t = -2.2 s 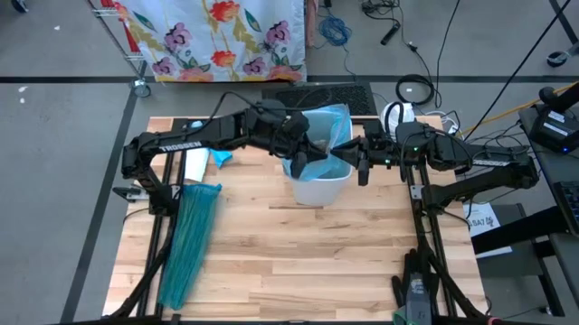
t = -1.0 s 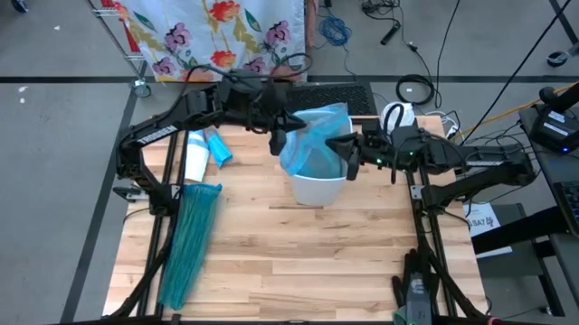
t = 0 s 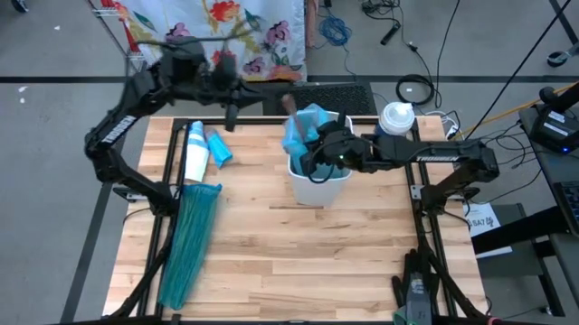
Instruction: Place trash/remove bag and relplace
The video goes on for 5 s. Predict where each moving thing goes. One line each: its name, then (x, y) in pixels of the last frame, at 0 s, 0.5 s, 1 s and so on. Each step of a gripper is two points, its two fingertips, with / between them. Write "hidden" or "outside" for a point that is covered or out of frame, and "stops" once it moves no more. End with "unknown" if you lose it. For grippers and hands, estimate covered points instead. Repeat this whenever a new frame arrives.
robot's left gripper: (268, 97)/(268, 97) (258, 113)/(258, 113) (266, 140)/(266, 140) (273, 139)/(273, 139) (276, 132)/(275, 133) (284, 128)/(284, 128) (286, 123)/(286, 123) (280, 119)/(278, 122) (278, 124)/(277, 128) (279, 131)/(280, 130) (297, 128)/(296, 127)
robot's right gripper: (305, 144)/(305, 144) (310, 141)/(310, 141) (321, 140)/(321, 140) stops

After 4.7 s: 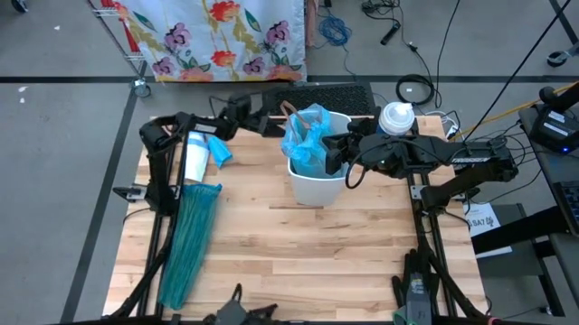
robot's left gripper: (289, 137)/(289, 136) (294, 118)/(293, 117) (285, 103)/(281, 102) (291, 115)/(287, 114) (293, 118)/(289, 117) (289, 116)/(285, 115) (289, 114)/(284, 113) (293, 116)/(289, 115) stops
robot's right gripper: (324, 138)/(324, 138) (324, 138)/(324, 138) (320, 132)/(320, 132) (305, 137)/(311, 132) (292, 136)/(301, 131) (285, 114)/(292, 110) (289, 112)/(295, 107) (301, 129)/(309, 126) (297, 128)/(303, 125) (293, 122)/(293, 122) (289, 118)/(290, 117)

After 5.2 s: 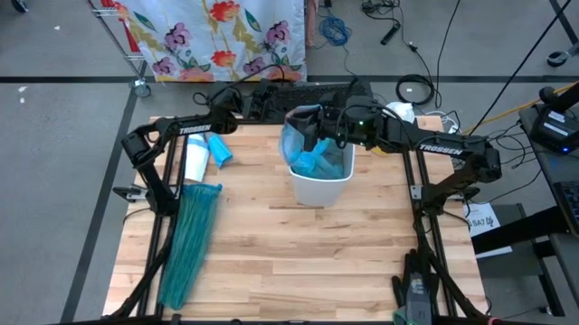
robot's left gripper: (293, 121)/(289, 121) (294, 124)/(290, 123) (294, 127)/(290, 126) (287, 114)/(284, 113) (292, 125)/(288, 124) (300, 117)/(296, 117) (307, 132)/(304, 132) (284, 103)/(284, 106) (291, 100)/(292, 105) (312, 113)/(313, 119) (325, 135)/(325, 141)
robot's right gripper: (288, 117)/(291, 115) (285, 119)/(289, 115) (285, 114)/(285, 114) (285, 118)/(285, 118) (290, 108)/(290, 108) (294, 112)/(294, 112) (305, 98)/(305, 98) stops

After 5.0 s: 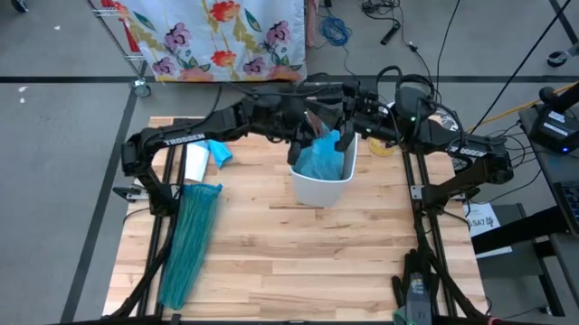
light blue drawstring trash bag: (319, 150) (318, 142) (363, 117) (414, 112) (439, 121) (448, 132) (424, 160) (412, 167) (395, 174) (383, 183) (381, 186)
robot's left gripper: (325, 135)/(325, 141) (305, 110)/(306, 116) (252, 71)/(254, 77) (225, 74)/(228, 78) (220, 79)/(224, 83) (220, 88)/(223, 91) (222, 90)/(225, 93) (229, 103)/(232, 106) (233, 99)/(237, 103) (230, 94)/(233, 99) (229, 96)/(232, 101)
robot's right gripper: (307, 100)/(307, 100) (324, 81)/(324, 81) outside outside outside outside (439, 102)/(439, 102) (382, 142)/(382, 142) (378, 64)/(378, 64) (398, 110)/(398, 110) (372, 178)/(372, 178)

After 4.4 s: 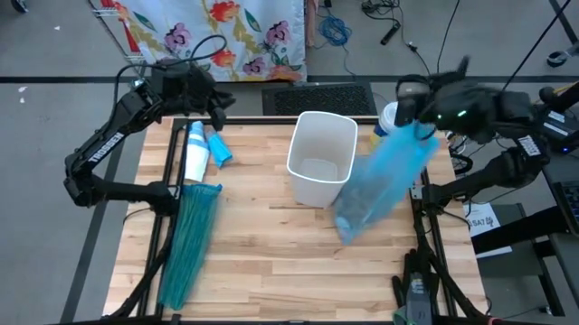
light blue drawstring trash bag: (384, 182) (381, 186) (379, 189) (377, 192) (375, 197) (375, 201) stops
folded teal trash bag: (189, 244) (189, 244) (189, 244) (189, 244) (189, 244) (189, 244) (189, 244) (189, 244) (189, 244) (189, 244) (208, 239)
robot's left gripper: (231, 95)/(234, 100) (229, 95)/(233, 100) (229, 99)/(232, 103) (228, 102)/(231, 106) (228, 101)/(232, 105) (231, 105)/(235, 108) (232, 106)/(235, 109) (226, 123)/(229, 127) (206, 165)/(211, 168) (206, 205)/(211, 206) (205, 211)/(209, 212)
robot's right gripper: (395, 94)/(395, 94) (376, 171)/(376, 170) (353, 185)/(353, 185) (354, 183)/(354, 183) (341, 187)/(346, 186) (349, 185)/(354, 185) (364, 169)/(370, 169) (371, 169)/(378, 169) stops

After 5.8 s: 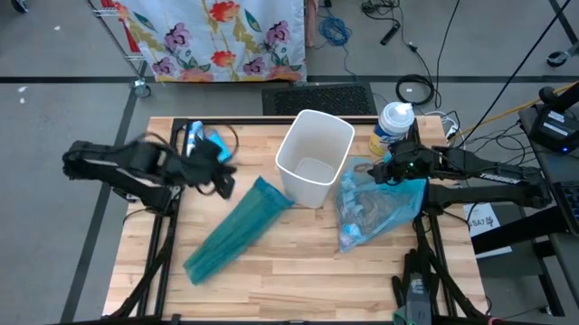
white plastic trash bin: (314, 158) (314, 158) (314, 158) (314, 157) (318, 153) (324, 149) stops
folded teal trash bag: (237, 230) (239, 230) (239, 230) (237, 231) (232, 235) (229, 203) (246, 121) (281, 72) (315, 81) (325, 91) (334, 129)
robot's left gripper: (237, 171)/(237, 171) (239, 163)/(242, 165) (244, 166)/(256, 179) (266, 199)/(275, 212) (259, 212)/(267, 222) (252, 186)/(253, 186) (224, 97)/(224, 97) (270, 63)/(270, 63) (302, 55)/(302, 55) (312, 76)/(312, 78) (326, 120)/(326, 122)
robot's right gripper: (367, 172)/(374, 170) (367, 173)/(373, 172) (364, 179)/(370, 177) (361, 188)/(368, 185) (360, 189)/(367, 186) (359, 189)/(366, 186) (352, 190)/(358, 188) (345, 186)/(352, 185) stops

